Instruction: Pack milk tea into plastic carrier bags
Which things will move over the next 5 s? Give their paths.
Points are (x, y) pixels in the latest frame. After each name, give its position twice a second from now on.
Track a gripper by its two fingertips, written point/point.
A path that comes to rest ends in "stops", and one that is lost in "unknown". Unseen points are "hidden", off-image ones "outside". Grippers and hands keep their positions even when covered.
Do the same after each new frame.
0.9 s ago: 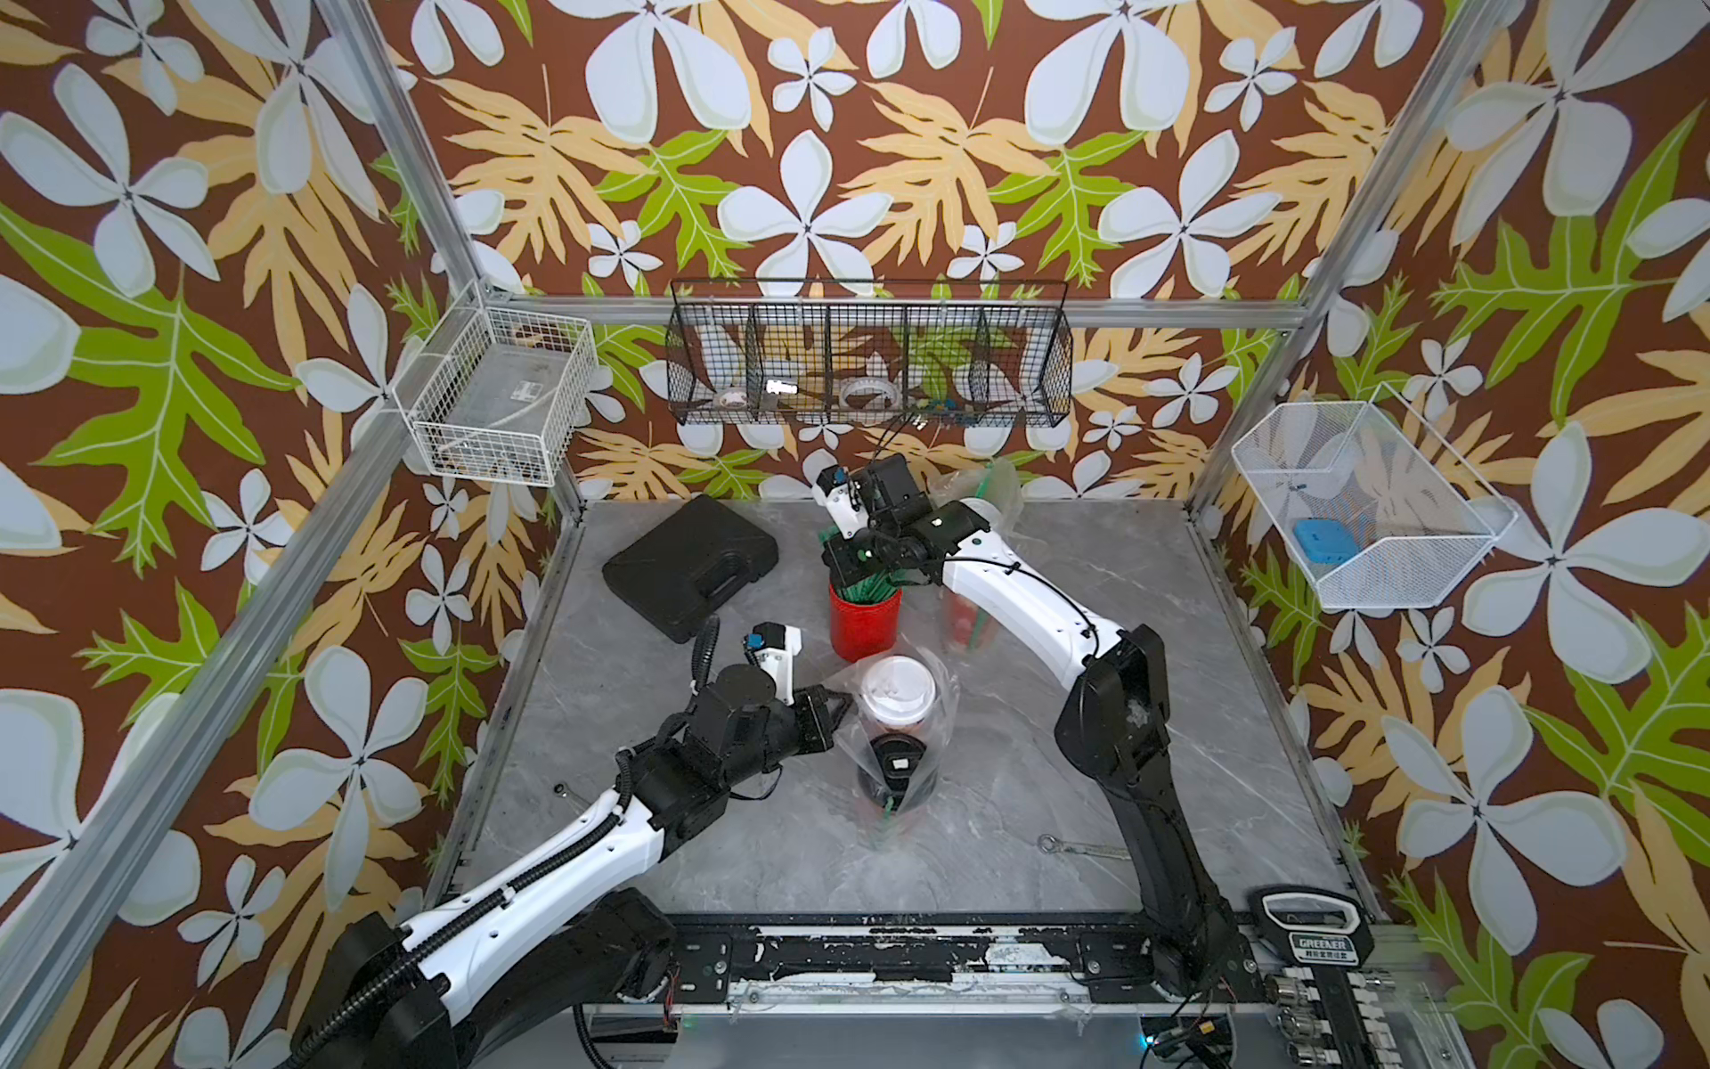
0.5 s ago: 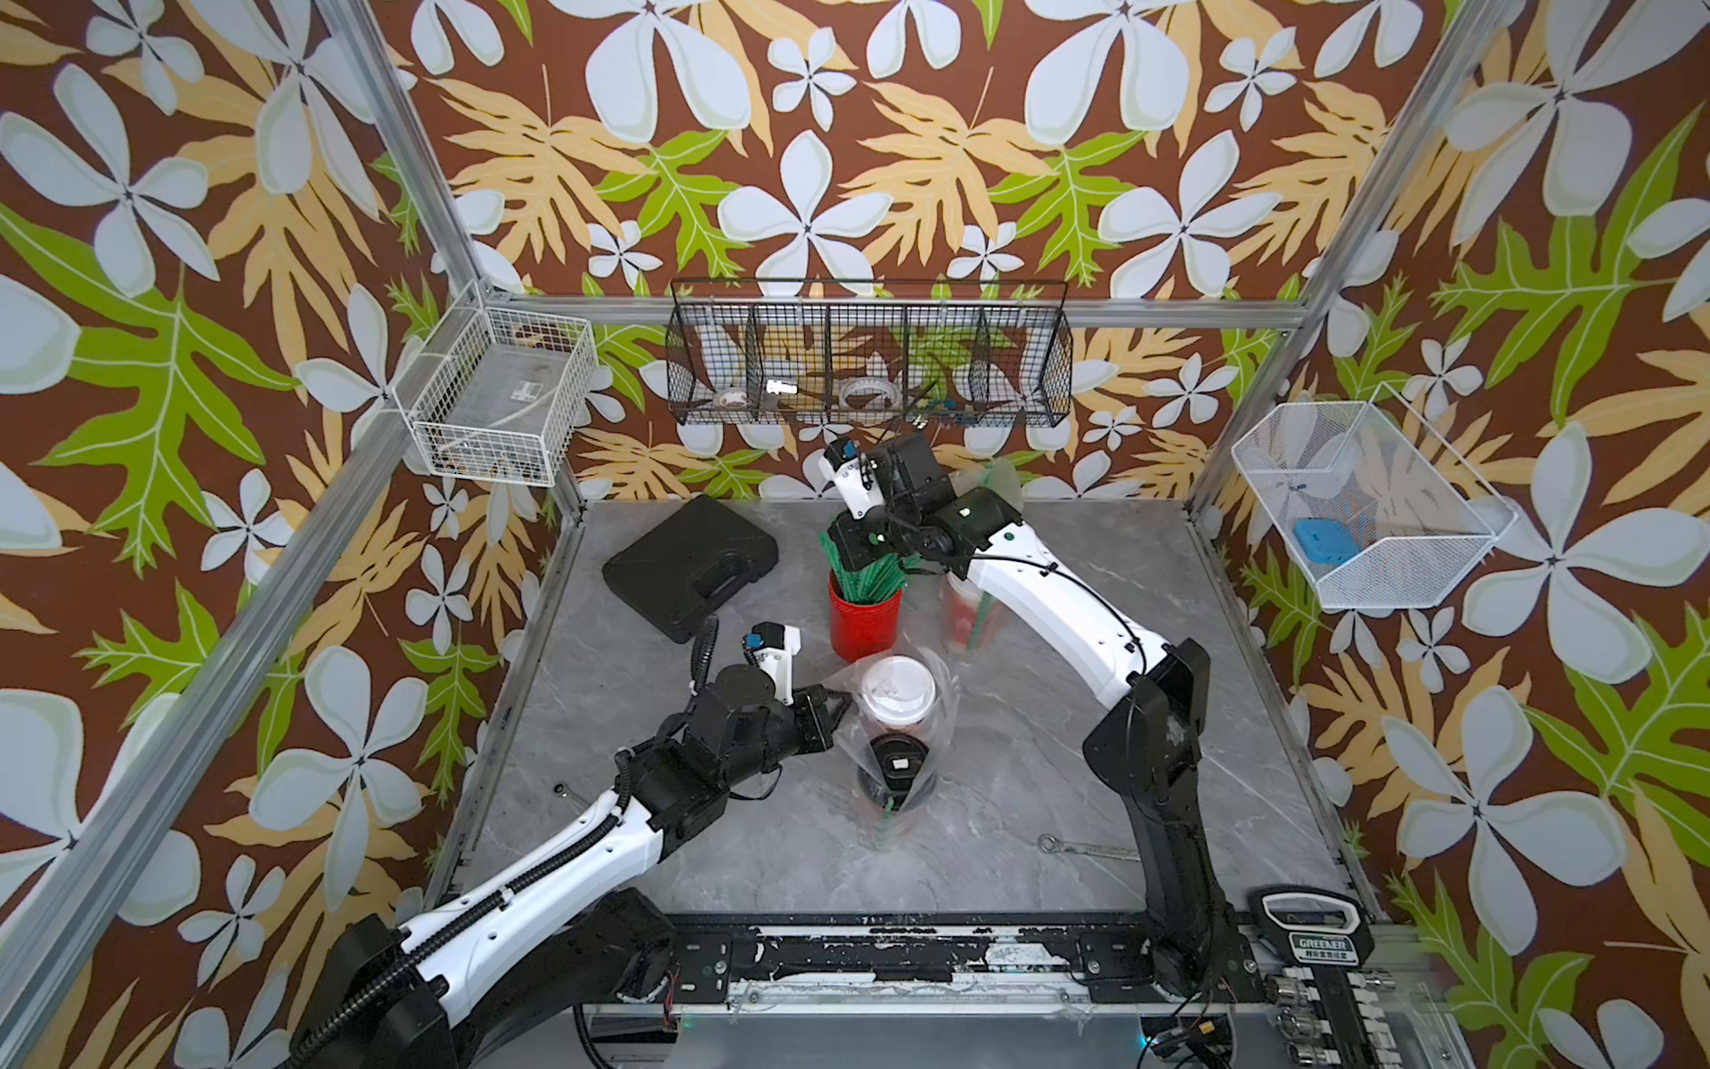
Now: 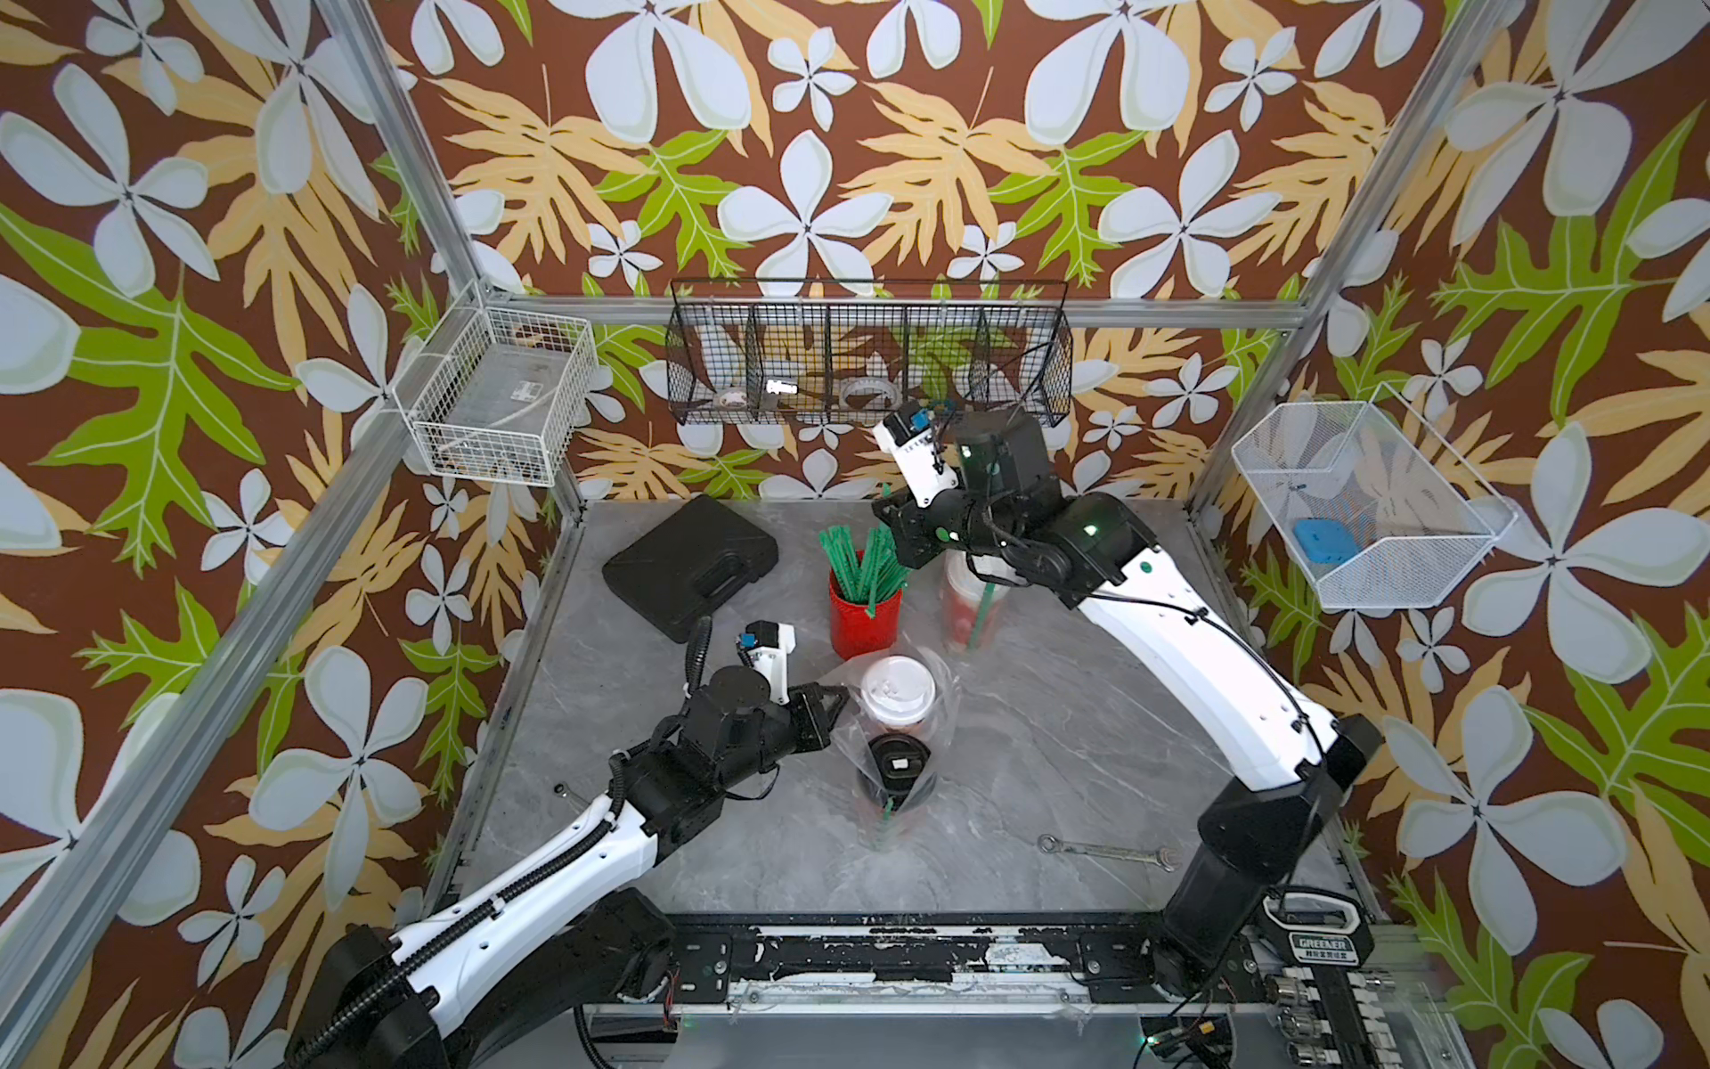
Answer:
green straw: (882, 564) (924, 620) (907, 624) (890, 628) (877, 633) (871, 638) (874, 635) (875, 641) (872, 657) (874, 673) hidden
robot's right gripper: (872, 510)/(874, 509) (927, 577)/(928, 575) (895, 613)/(896, 612) (881, 585)/(882, 583) (874, 569)/(875, 567) (867, 588)/(869, 586) (882, 579)/(883, 577) (867, 577)/(868, 575) (867, 607)/(868, 605) (863, 628)/(864, 626) (876, 632)/(877, 631)

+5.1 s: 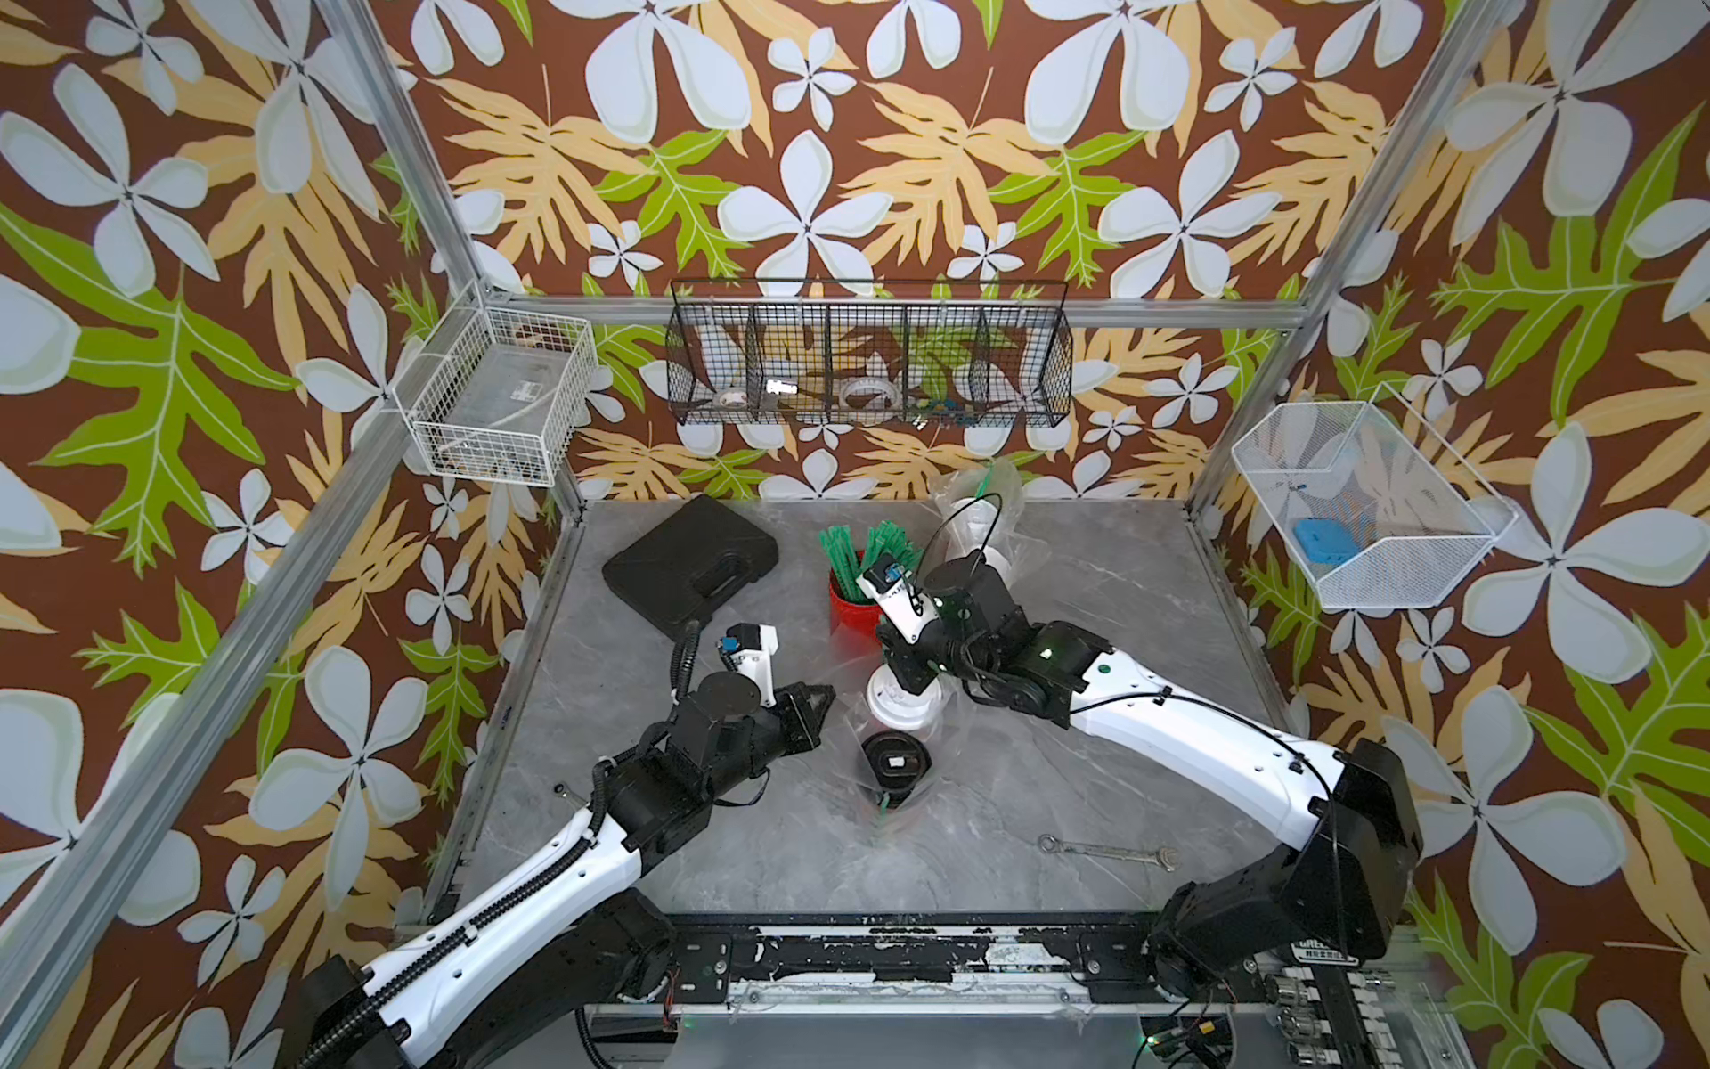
robot's left gripper: (831, 692)/(833, 691) (830, 695)/(832, 694) (830, 696)/(833, 696) (814, 698)/(852, 688) (809, 693)/(859, 683) (787, 671)/(842, 666) (693, 620)/(763, 608) (601, 605)/(674, 564) (580, 708)/(642, 662) (592, 695)/(661, 662) (616, 664)/(686, 643)
robot's right gripper: (876, 633)/(878, 632) (882, 646)/(884, 645) (869, 652)/(899, 625) (876, 632)/(917, 600) (882, 623)/(925, 590) (885, 612)/(944, 571) (953, 546)/(1020, 520) (1121, 544)/(1195, 564) (1131, 642)/(1203, 661) (1118, 648)/(1189, 665) (1111, 650)/(1182, 664)

